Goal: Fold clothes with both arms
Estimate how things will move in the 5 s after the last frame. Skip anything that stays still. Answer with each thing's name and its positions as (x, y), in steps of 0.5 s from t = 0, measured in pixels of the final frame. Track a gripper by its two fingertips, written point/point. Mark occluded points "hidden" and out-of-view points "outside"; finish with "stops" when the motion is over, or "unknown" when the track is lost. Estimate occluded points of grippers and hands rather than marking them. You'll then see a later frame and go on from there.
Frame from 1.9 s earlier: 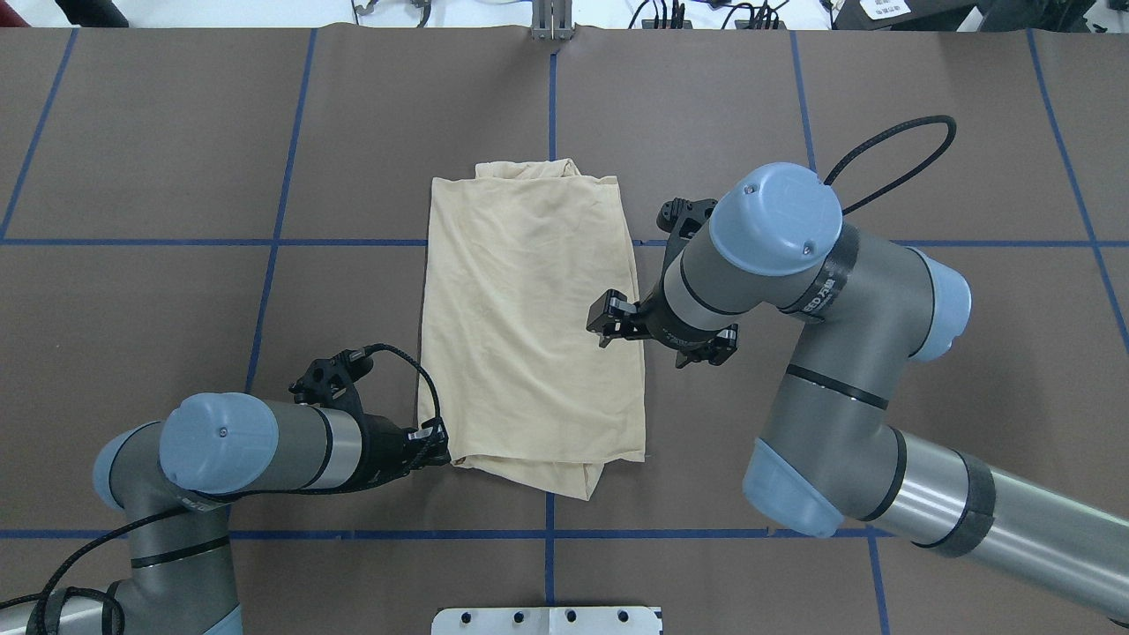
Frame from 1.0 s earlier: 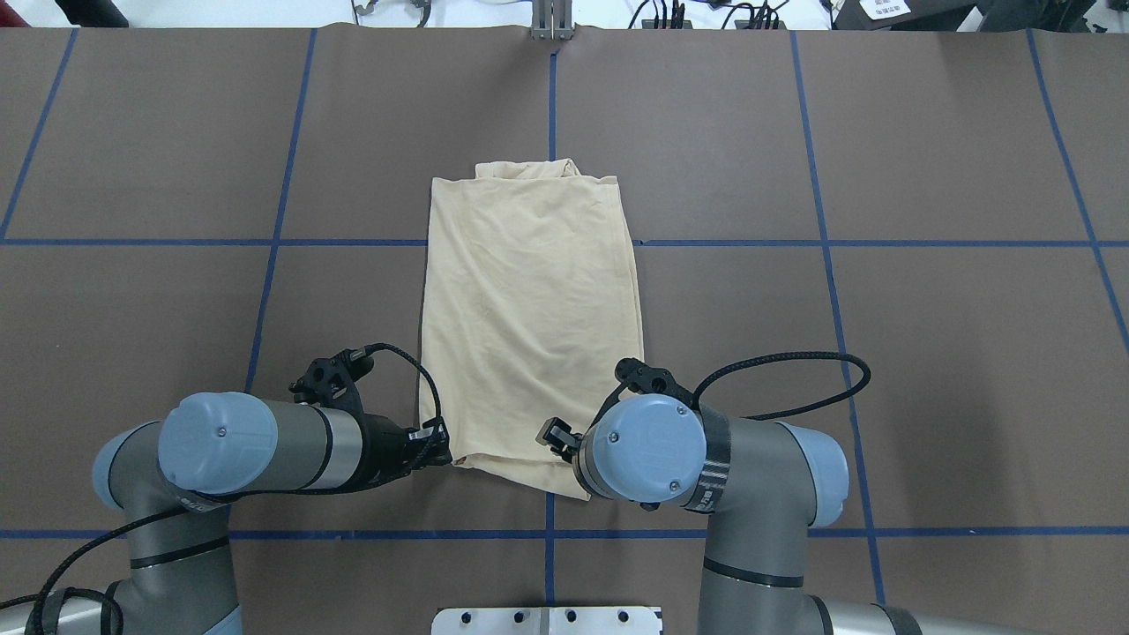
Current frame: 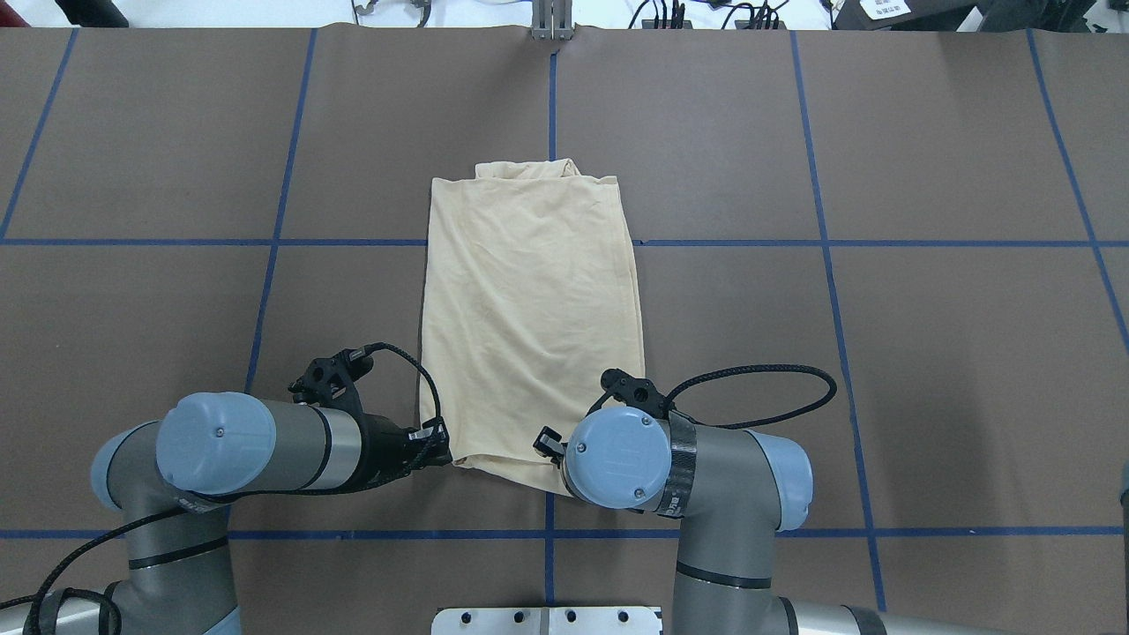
cream folded shirt: (534, 325) (534, 325) (534, 325) (534, 326) (540, 361) (538, 377) (534, 340) (532, 323) (530, 306) (529, 297) (529, 293)
robot's left gripper: (448, 454)/(449, 453) (447, 454)/(449, 453) (448, 455)/(450, 454) (451, 456)/(453, 454) (465, 507)/(467, 506) (477, 539)/(479, 538) (457, 455)/(459, 454) (447, 324)/(449, 323) (430, 251)/(432, 250) (428, 240)/(430, 239) (432, 238)/(434, 237)
robot's right gripper: (560, 458)/(611, 489) (567, 456)/(604, 479) (585, 462)/(587, 463) (586, 464)/(588, 465) (598, 501)/(601, 502) (599, 512)/(601, 514) (621, 362)/(623, 364) (599, 268)/(601, 269) (574, 228)/(576, 230) (562, 211)/(564, 212) (566, 208)/(567, 209)

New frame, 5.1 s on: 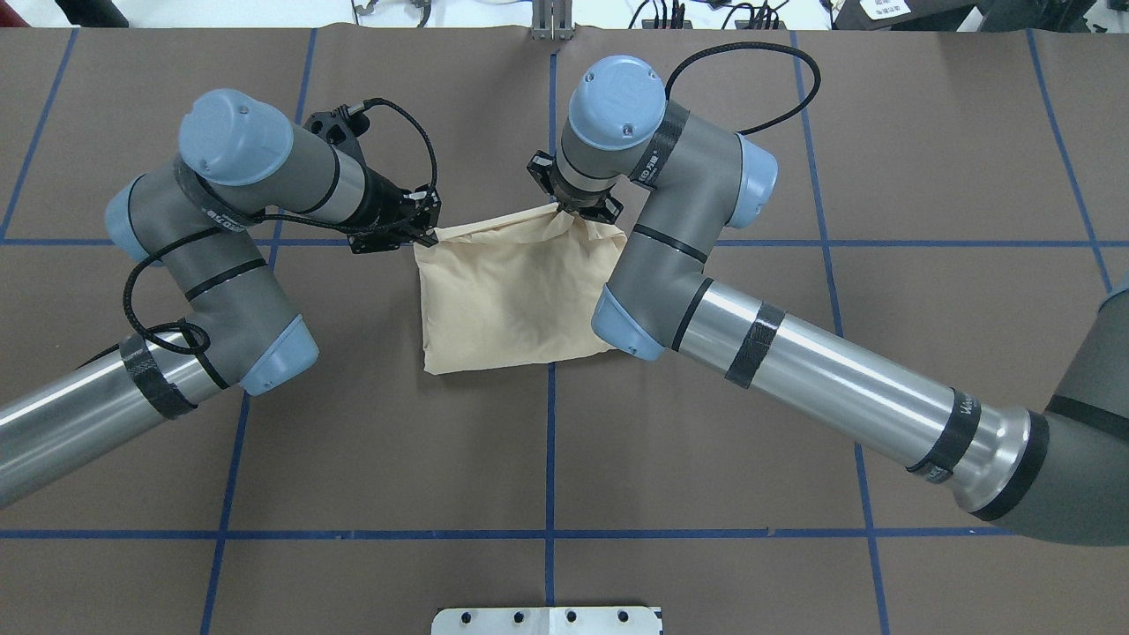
robot's left gripper: (432, 239)/(434, 238) (432, 244)/(433, 243) (426, 246)/(439, 239) (386, 232)/(437, 201) (341, 214)/(393, 183) (317, 205)/(369, 175) (295, 208)/(348, 178) (277, 210)/(330, 183) (268, 203)/(322, 176) (216, 171)/(271, 147) (158, 132)/(217, 112)
robot's right gripper: (564, 208)/(566, 210) (557, 219)/(559, 220) (560, 220)/(565, 223) (550, 191)/(596, 216) (523, 220)/(583, 238) (501, 252)/(563, 261) (502, 261)/(563, 254) (496, 224)/(556, 214) (510, 176)/(570, 167) (556, 143)/(619, 137) (670, 116)/(737, 118)

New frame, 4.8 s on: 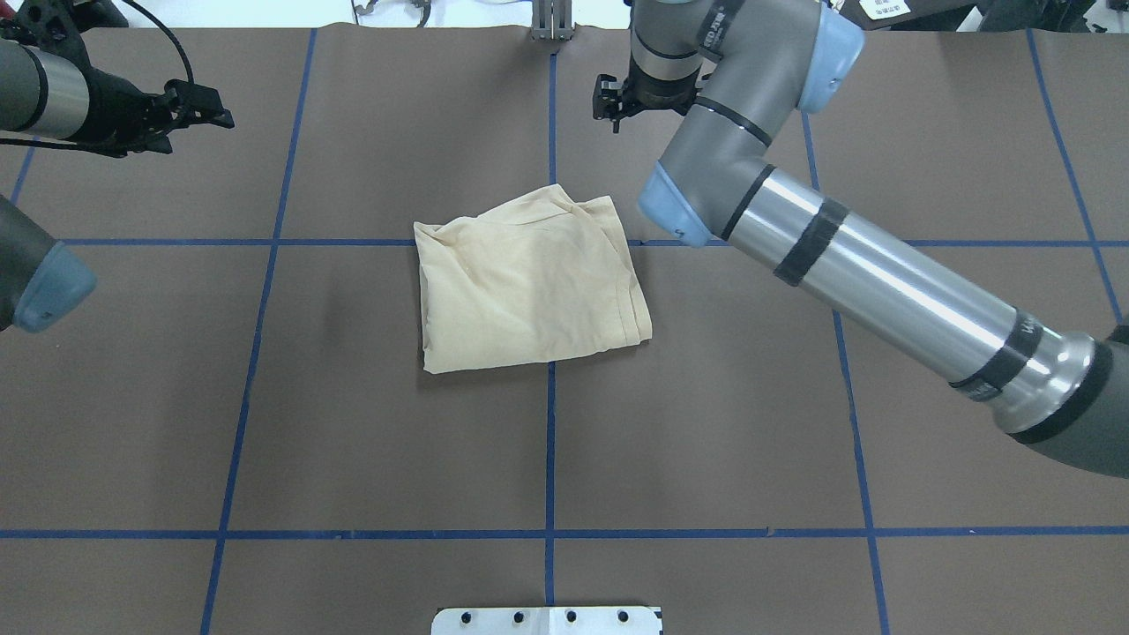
robot's left gripper: (173, 145)/(230, 122) (136, 128)/(197, 110) (60, 105)/(129, 101) outside outside outside outside outside outside outside outside
robot's right gripper: (619, 128)/(684, 126) (758, 109)/(827, 116) (914, 110)/(985, 107) (1089, 150)/outside outside outside outside outside outside outside outside

